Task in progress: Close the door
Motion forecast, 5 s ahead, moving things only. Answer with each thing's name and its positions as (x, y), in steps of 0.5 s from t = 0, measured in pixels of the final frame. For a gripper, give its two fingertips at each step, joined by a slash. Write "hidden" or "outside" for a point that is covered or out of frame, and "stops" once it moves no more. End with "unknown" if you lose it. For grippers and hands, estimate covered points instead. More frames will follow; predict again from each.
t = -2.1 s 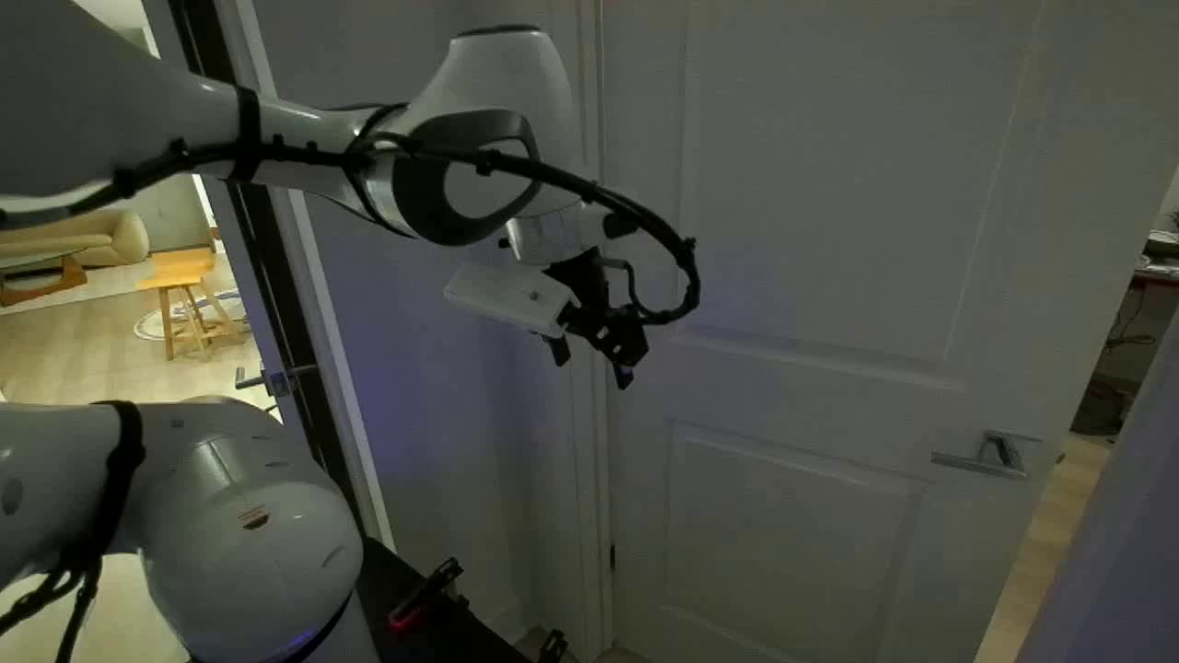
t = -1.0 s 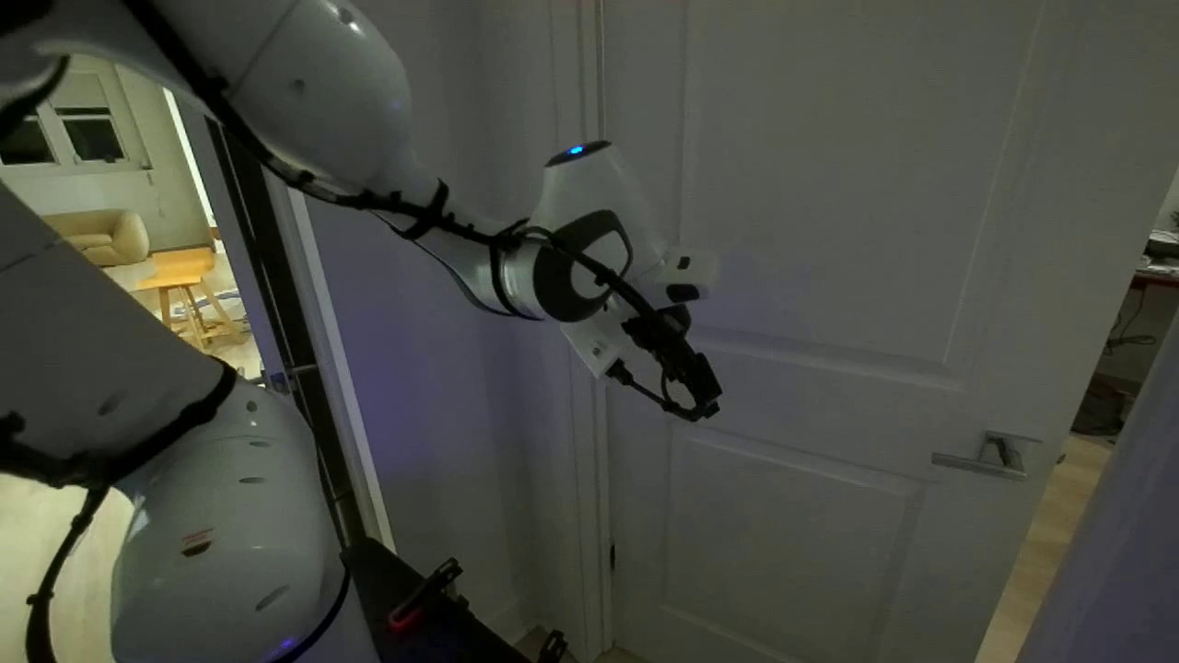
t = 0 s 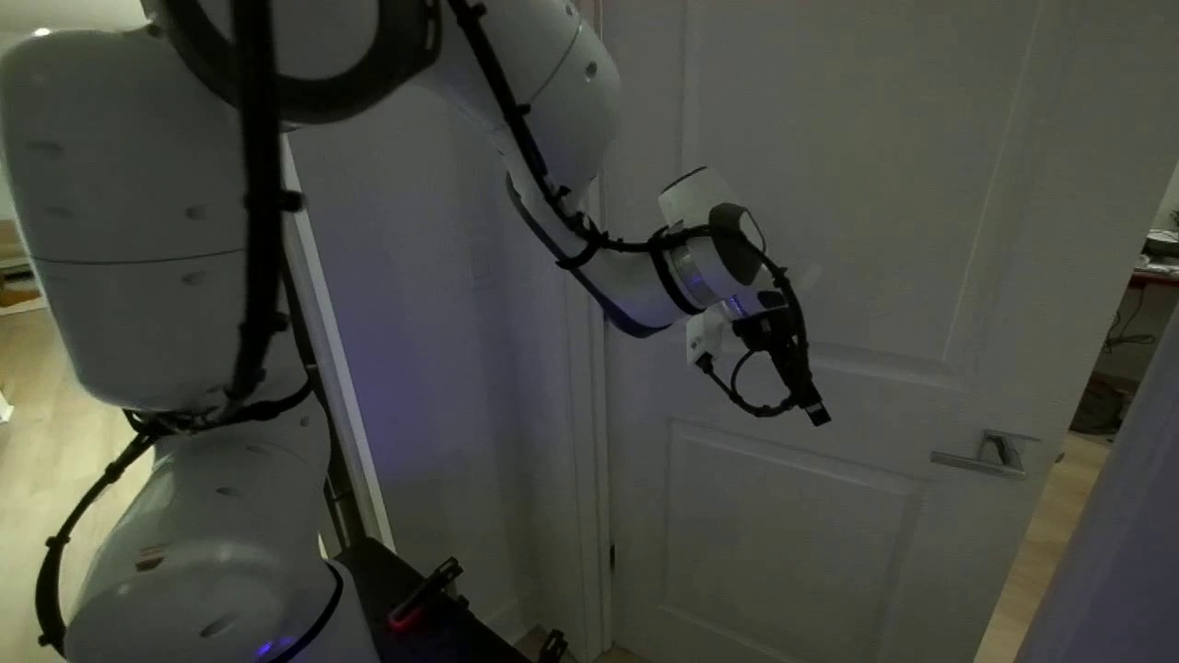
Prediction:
gripper: (821, 420)/(804, 388) (861, 426)/(848, 396) (886, 440)/(879, 410) (918, 459)/(912, 429) (943, 461)/(938, 430) (959, 478)/(955, 447) (959, 506)/(959, 476) (959, 509)/(962, 481) (965, 509)/(964, 484) (973, 505)/(971, 494) (972, 502)/(971, 500)

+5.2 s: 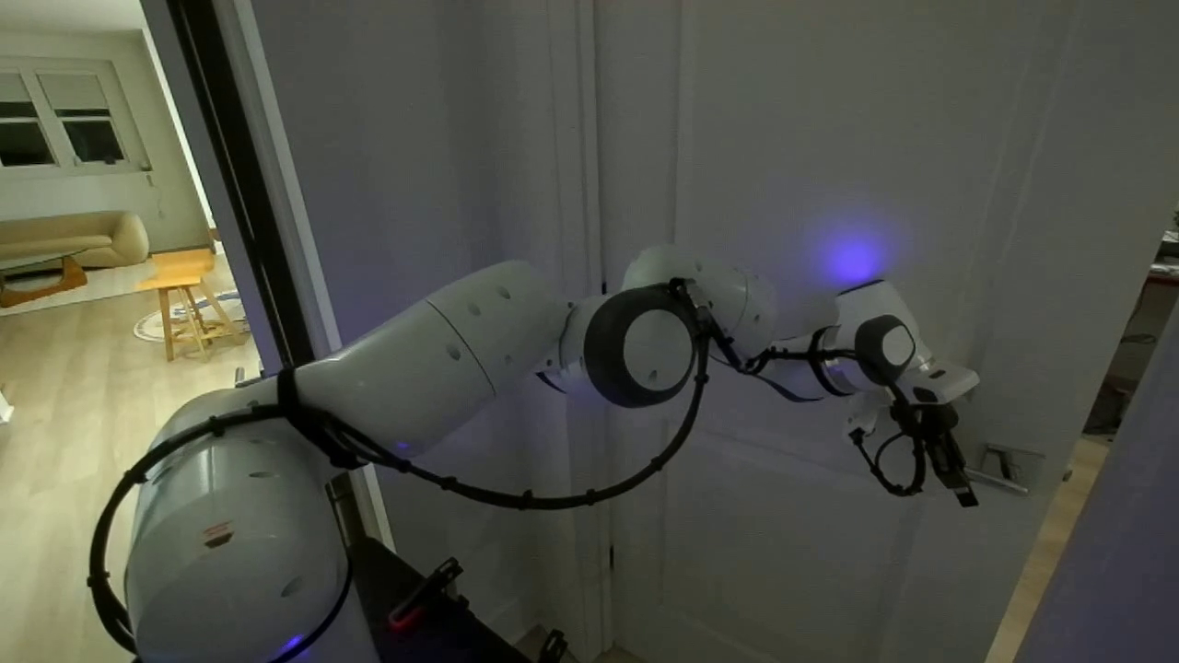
gripper: (971, 505)/(971, 504) (966, 522)/(966, 521) (949, 555)/(949, 554) (927, 581)/(927, 579) (927, 583)/(928, 579) (918, 585)/(925, 562) (916, 572)/(930, 539) (913, 565)/(929, 530) (892, 520)/(900, 488) (869, 479)/(864, 453) (858, 465)/(846, 441)

